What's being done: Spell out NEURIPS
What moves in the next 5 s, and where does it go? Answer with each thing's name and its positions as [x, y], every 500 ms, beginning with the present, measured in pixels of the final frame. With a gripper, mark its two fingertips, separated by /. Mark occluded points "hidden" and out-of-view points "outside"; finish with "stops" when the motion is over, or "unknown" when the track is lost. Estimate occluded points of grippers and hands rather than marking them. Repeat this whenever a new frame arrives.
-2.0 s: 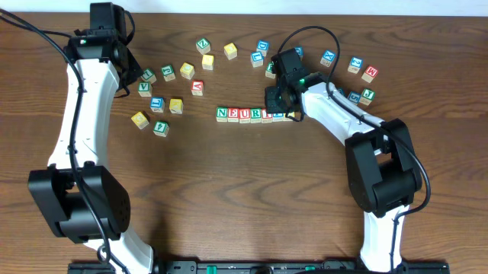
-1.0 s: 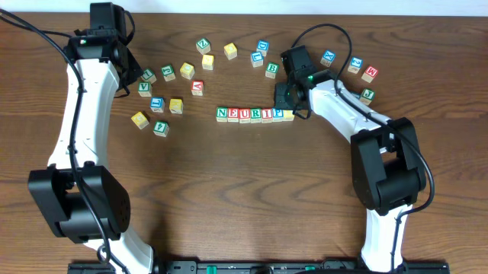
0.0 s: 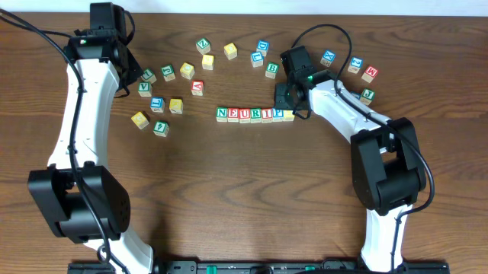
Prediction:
robot's left gripper: [114, 81]/[122, 77] [139, 92]/[141, 91] [185, 109]/[186, 109] [194, 113]/[195, 113] [203, 119]/[204, 119] [211, 116]/[212, 115] [218, 118]/[219, 118] [218, 118]/[219, 118] [218, 117]/[219, 117] [222, 116]/[223, 116] [206, 105]/[207, 105]
robot's right gripper: [287, 100]/[287, 100] [310, 99]/[310, 99] [305, 111]/[305, 111] [302, 113]/[302, 113] stops

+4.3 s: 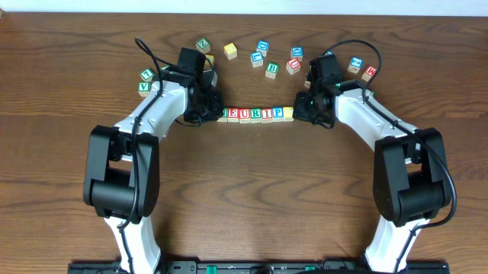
robot's left gripper: [222, 116]/[223, 116] [209, 108]/[210, 108] [209, 111]/[210, 111] [217, 114]/[218, 114] [218, 114]/[219, 114] [211, 112]/[213, 112] [141, 81]/[162, 78] [108, 84]/[150, 74] stops
robot's right gripper: [300, 113]/[300, 113] [300, 113]/[300, 113] [300, 112]/[300, 112] [300, 112]/[300, 112] [300, 112]/[300, 112] [312, 113]/[312, 113] [340, 93]/[343, 94] [358, 98]/[402, 104] [369, 133]/[417, 139] [377, 120]/[427, 128] [380, 131]/[425, 137]

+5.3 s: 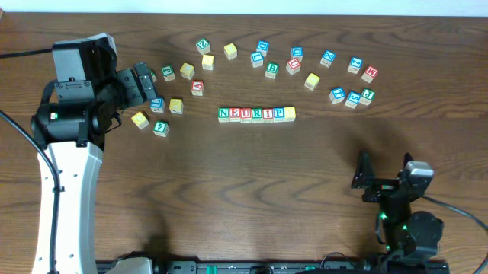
robot's left gripper: [108, 84]/[150, 74] [108, 84]/[150, 74] [108, 84]/[150, 74] [108, 84]/[150, 74] [108, 84]/[150, 74] [95, 86]/[140, 78] [105, 142]/[149, 138] [112, 158]/[154, 155] stops
robot's right gripper: [363, 151]/[404, 154] [349, 157]/[389, 156] stops

